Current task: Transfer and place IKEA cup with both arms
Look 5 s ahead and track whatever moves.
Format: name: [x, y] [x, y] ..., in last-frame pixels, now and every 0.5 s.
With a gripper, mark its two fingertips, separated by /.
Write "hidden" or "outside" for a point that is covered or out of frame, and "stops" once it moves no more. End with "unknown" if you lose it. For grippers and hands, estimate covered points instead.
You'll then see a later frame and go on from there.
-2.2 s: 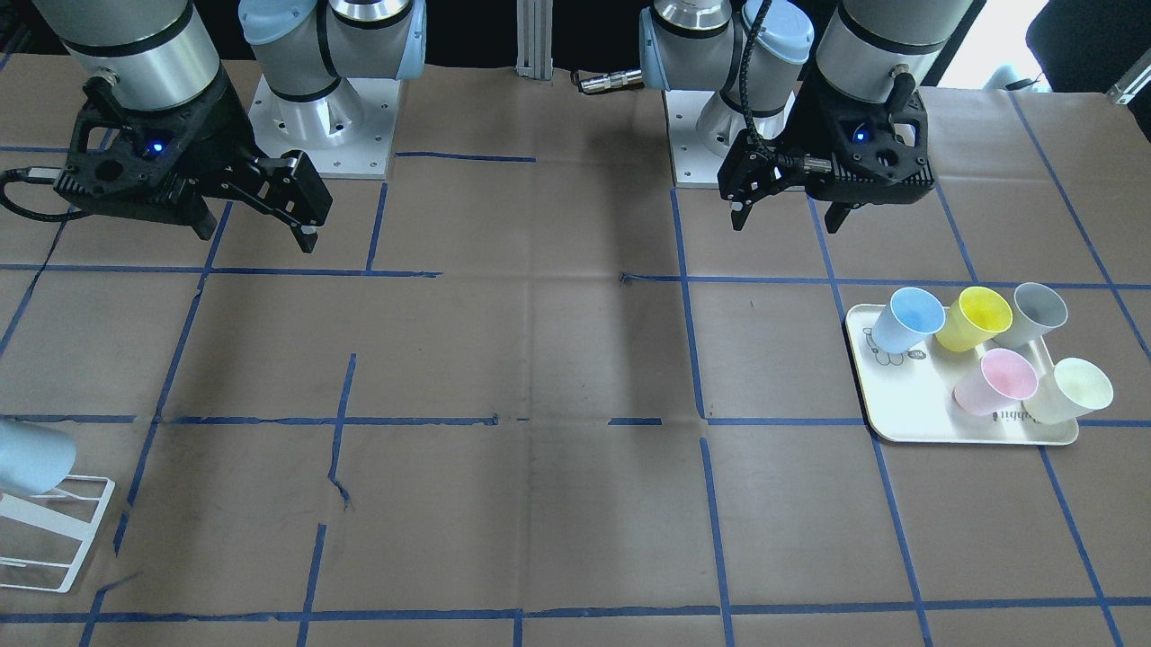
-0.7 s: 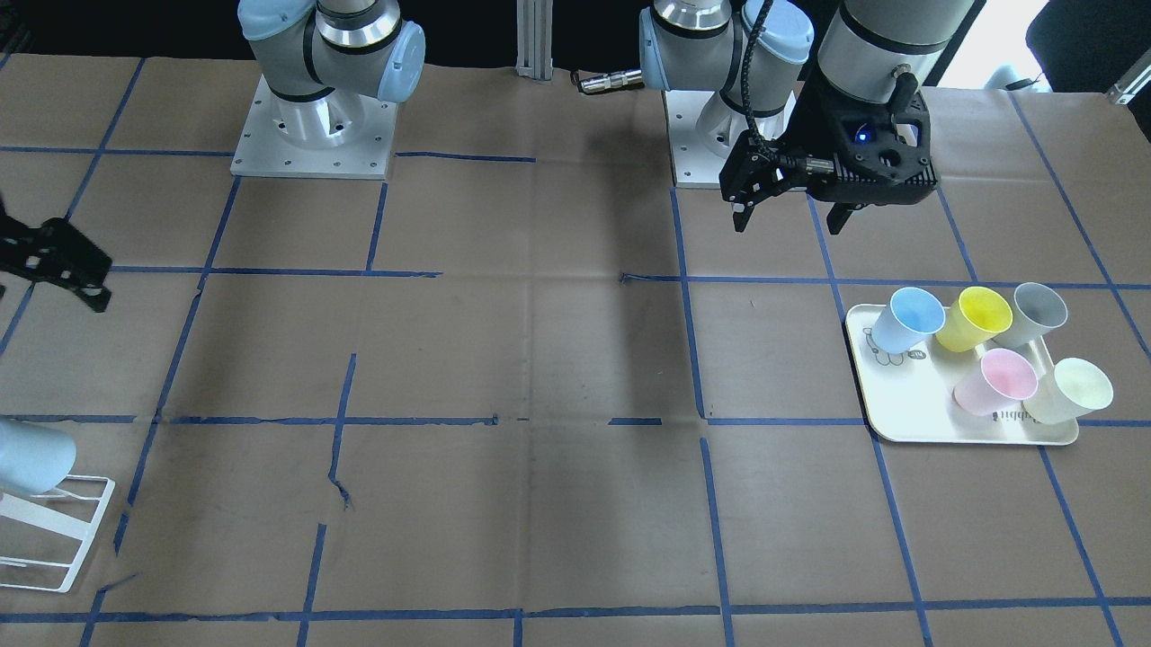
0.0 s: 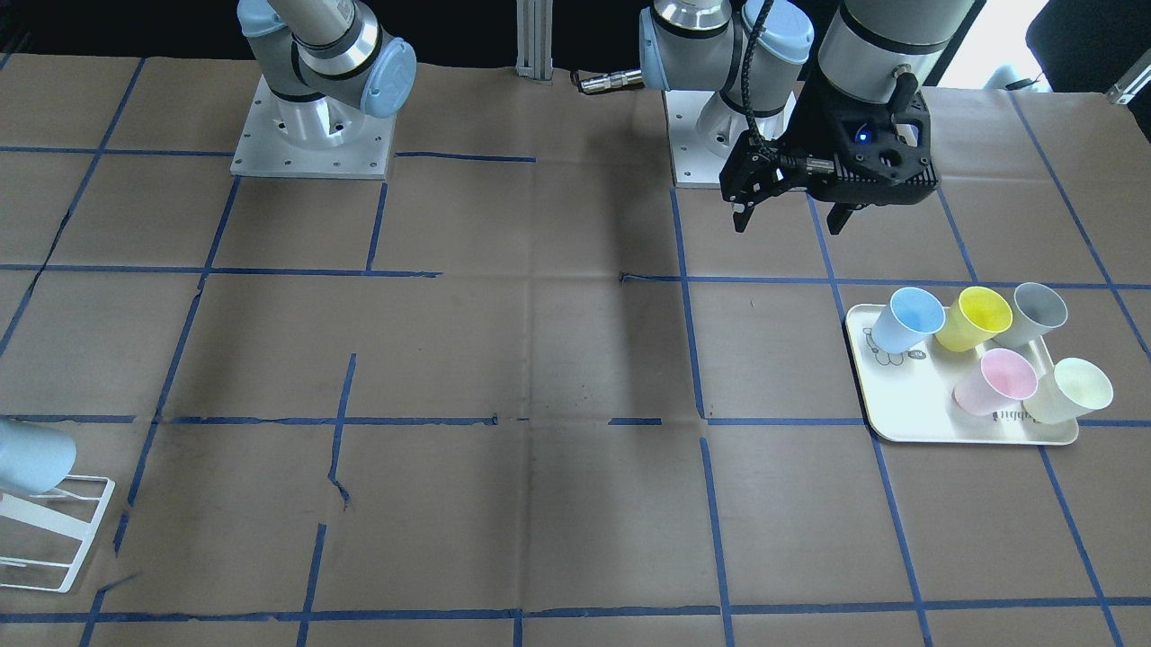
light blue cup: [31, 457] [31, 457] [31, 457] [31, 457] [31, 457] [31, 457] [27, 457] [10, 458] [4, 426] [1, 389] [82, 352]
robot's right gripper: outside [1, 414]/outside [29, 442]/outside [42, 448]/outside [47, 443]/outside [44, 441]/outside [36, 443]/outside [13, 444]/outside outside outside [88, 319]/[37, 344]

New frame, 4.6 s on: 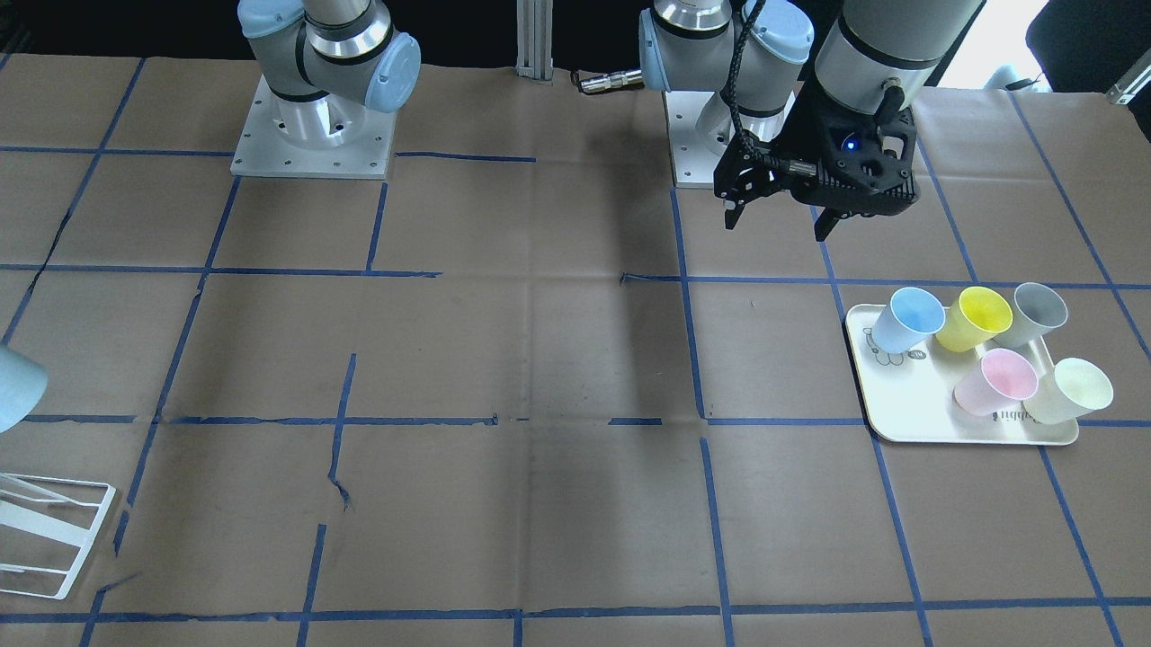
light blue cup: [0, 383] [99, 346] [248, 290] [398, 233] [485, 170] [496, 164] [501, 163] [506, 162] [510, 163] [515, 166] [528, 181]
robot's left gripper: [814, 236]/[733, 225] [813, 238]/[738, 216] [766, 226]/[711, 198] [690, 229]/[657, 190] [647, 235]/[639, 185] [612, 218]/[610, 155] [596, 204]/[599, 138] [551, 183]/[545, 118] [530, 169]/[525, 127] [523, 146]/[523, 140] [524, 142]/[523, 136]
robot's right gripper: outside [106, 309]/[61, 337] [242, 248]/[220, 296] [382, 196]/[373, 245] [466, 138]/[455, 188] [487, 127]/[476, 178] [488, 127]/[477, 178] [489, 127]/[477, 178] [488, 127]/[477, 178] [489, 128]/[478, 178] [483, 116]/[470, 183]

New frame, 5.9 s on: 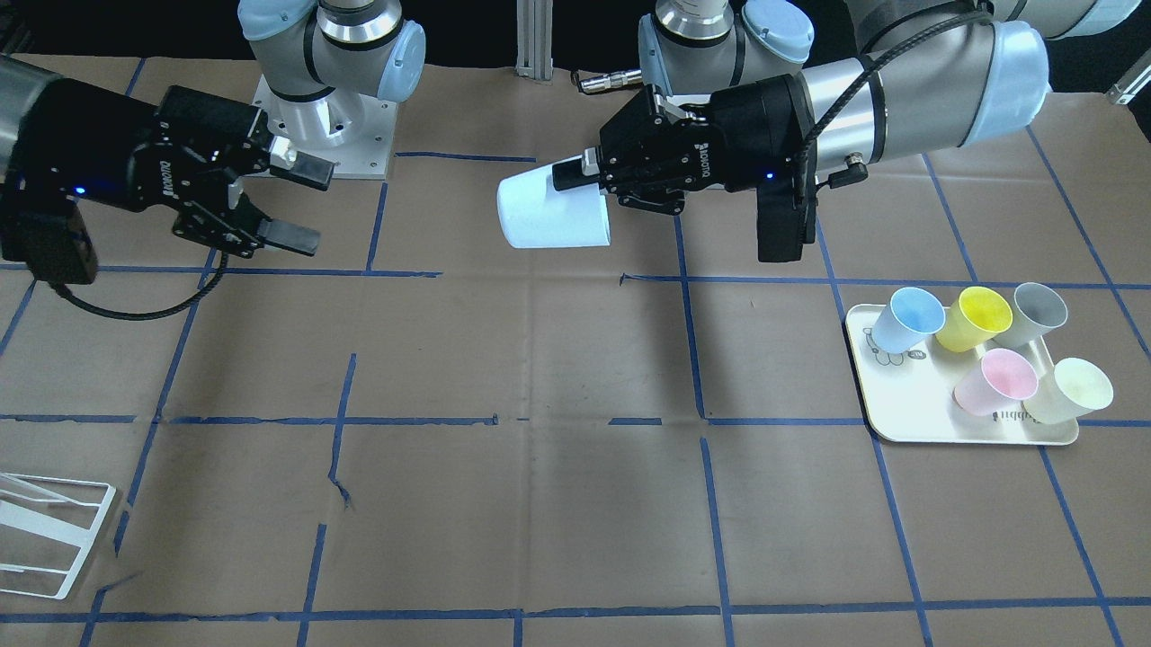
light blue cup: [554, 208] [660, 254] [766, 300] [854, 339] [898, 360] [931, 376] stops
robot's left gripper: [553, 182]/[552, 180] [631, 263]/[629, 262] [745, 297]/[743, 298] [843, 339]/[840, 339] [897, 377]/[895, 377] [911, 379]/[909, 379] [912, 382]/[910, 382] [929, 384]/[895, 384] [967, 358]/[898, 357] [934, 308]/[856, 304] [840, 258]/[756, 256]
robot's right gripper: [334, 178]/[323, 239] [222, 215]/[176, 261] [190, 263]/[108, 275] [270, 293]/[174, 284] [303, 294]/[204, 283] stops

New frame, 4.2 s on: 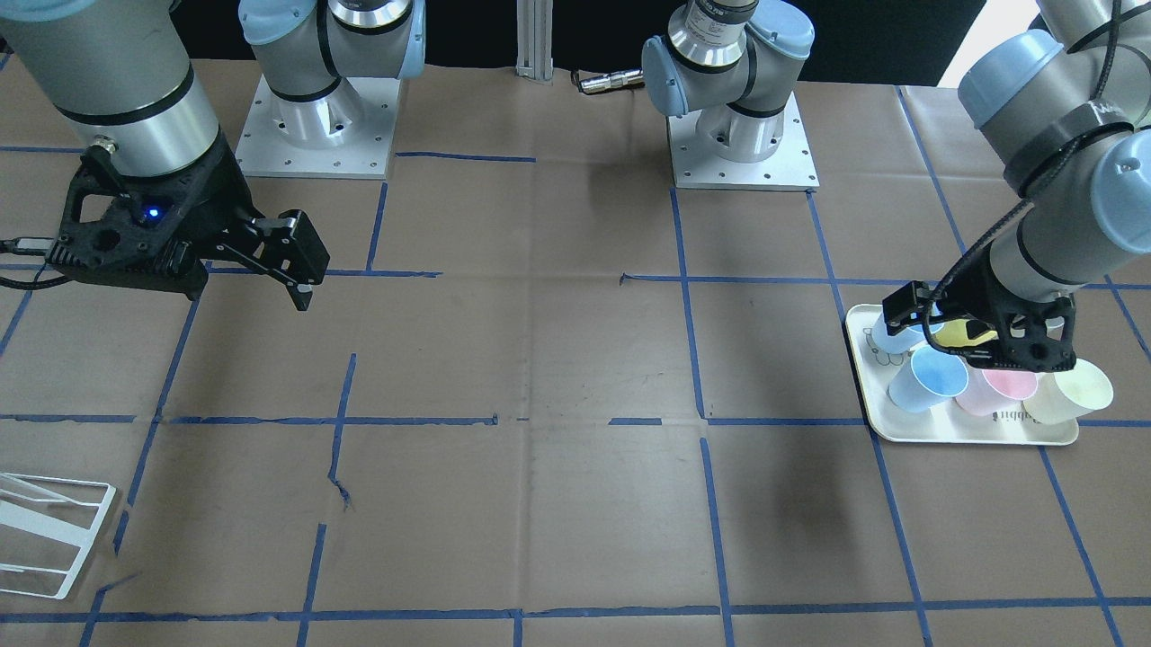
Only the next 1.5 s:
robot's left gripper: [963, 332]/[890, 329] [885, 282]/[804, 281] [814, 248]/[729, 244] [801, 239]/[717, 234]

